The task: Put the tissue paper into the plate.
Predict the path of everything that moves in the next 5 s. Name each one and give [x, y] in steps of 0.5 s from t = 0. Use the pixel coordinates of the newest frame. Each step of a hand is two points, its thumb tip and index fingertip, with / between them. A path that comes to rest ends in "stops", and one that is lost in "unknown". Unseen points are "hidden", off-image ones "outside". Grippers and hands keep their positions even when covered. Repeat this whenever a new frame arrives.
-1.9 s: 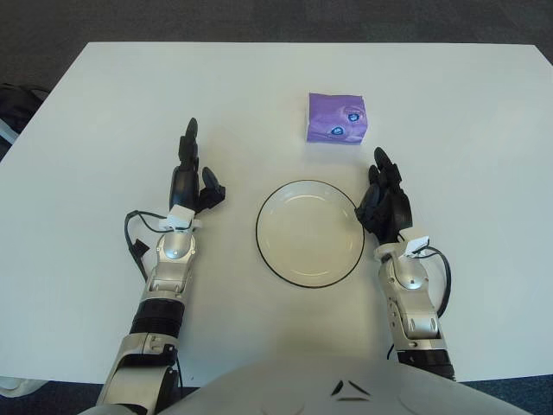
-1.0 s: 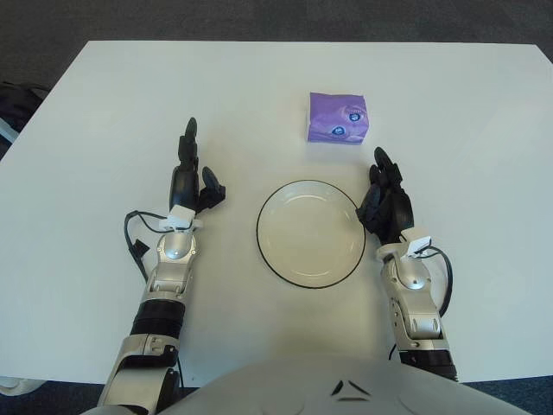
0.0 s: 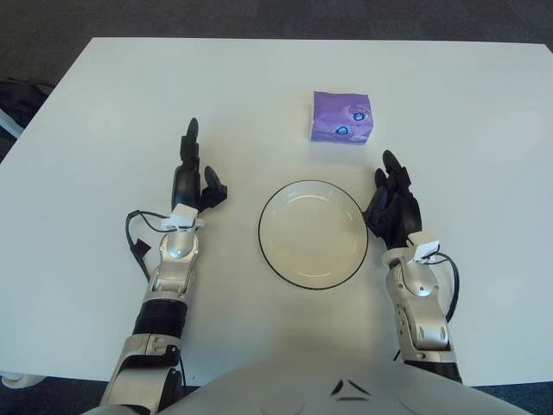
right robot hand: [383, 187]/[387, 151] [445, 170]/[504, 135] [487, 79]/[535, 53] [492, 15]/[539, 3] [440, 0]/[491, 0] [390, 13]/[422, 0] [357, 38]/[371, 0] [349, 60]/[354, 14] [351, 89]/[347, 45] [352, 105]/[339, 59] [353, 116]/[335, 68]

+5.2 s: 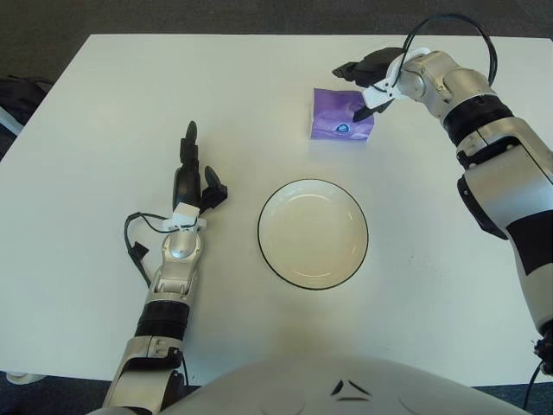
purple tissue pack: [340, 117] [340, 117] [340, 117] [338, 117] [337, 117] [336, 118] [336, 120] [336, 121] [340, 111] [343, 75] [332, 53]
right robot hand: [354, 119]/[334, 73] [352, 131]/[330, 84] [344, 141]/[325, 91] [340, 142]/[323, 92] [336, 142]/[322, 93] [331, 142]/[323, 94] [327, 142]/[326, 97] [328, 142]/[326, 99] [332, 133]/[330, 90] [333, 103]/[331, 52] [321, 90]/[317, 27]

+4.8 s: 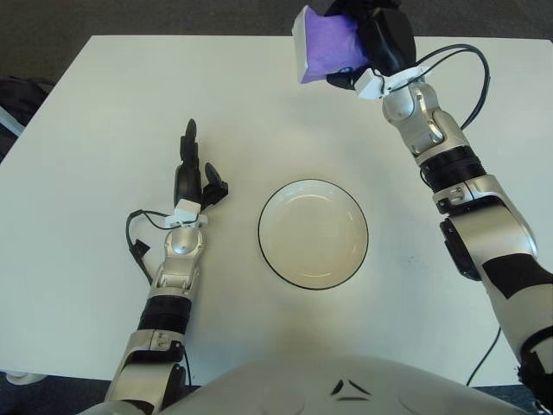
purple tissue pack: [339, 43] [322, 68] [300, 136] [300, 215] [304, 226] [308, 217] [307, 210] [298, 202] [306, 217] [316, 233] [316, 233]
left robot hand: [208, 164]/[192, 120] [208, 164]/[192, 120] [208, 164]/[192, 122] [209, 166]/[192, 123] [210, 165]/[193, 121] [211, 165]/[194, 121] [210, 162]/[194, 118] [209, 158]/[191, 110] [210, 156]/[190, 105] stops
right robot hand: [327, 79]/[325, 17] [312, 107]/[305, 41] [307, 171]/[277, 110] [322, 245]/[274, 201] [329, 256]/[277, 217] [331, 251]/[280, 209] [327, 246]/[279, 202] [320, 234]/[264, 177] [323, 229]/[258, 165] [327, 224]/[257, 156] [330, 209]/[262, 141]

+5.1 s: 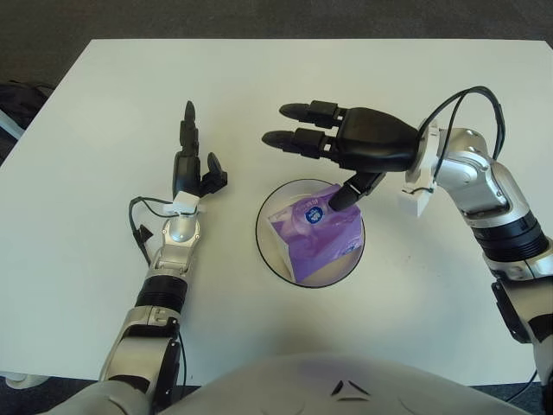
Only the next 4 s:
left robot hand: [211, 154]/[189, 102] [210, 154]/[189, 106] [209, 158]/[190, 112] [209, 163]/[191, 118] [209, 166]/[191, 120] stops
right robot hand: [331, 206]/[264, 138] [333, 133]/[307, 47] [356, 81]/[368, 6] [375, 94]/[388, 42] [378, 122]/[386, 80] [384, 149]/[390, 110] [392, 166]/[396, 129] [396, 174]/[398, 137] [397, 178]/[397, 140]

